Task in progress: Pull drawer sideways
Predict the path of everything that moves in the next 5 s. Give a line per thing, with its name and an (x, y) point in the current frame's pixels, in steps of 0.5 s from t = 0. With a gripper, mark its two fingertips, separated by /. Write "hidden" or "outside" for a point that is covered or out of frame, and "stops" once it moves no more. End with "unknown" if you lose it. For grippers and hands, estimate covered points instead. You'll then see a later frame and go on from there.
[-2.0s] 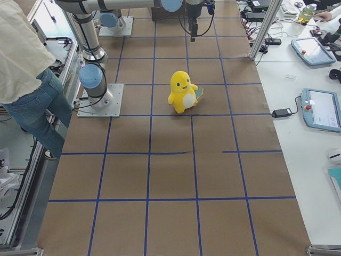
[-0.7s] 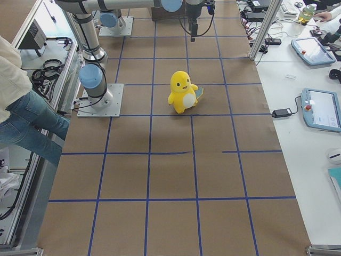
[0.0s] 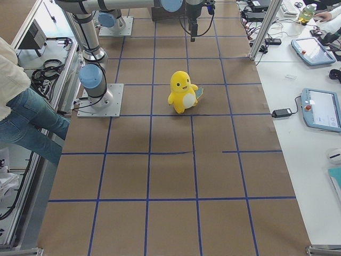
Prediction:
robot's left gripper: outside outside/(183, 6) outside/(179, 11) outside/(176, 12) outside/(176, 12) outside/(177, 10) outside/(177, 7) outside/(177, 6) outside/(177, 3) stops

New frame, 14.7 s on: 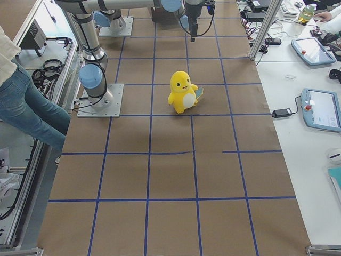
robot's left gripper: (179, 3)/(178, 6) (179, 4)/(178, 6) (179, 4)/(178, 7) (179, 4)/(179, 7) (179, 5)/(179, 7) (179, 5)/(179, 8) (180, 6)/(179, 8) (180, 2)/(179, 12) (181, 2)/(181, 15) outside/(180, 7) outside

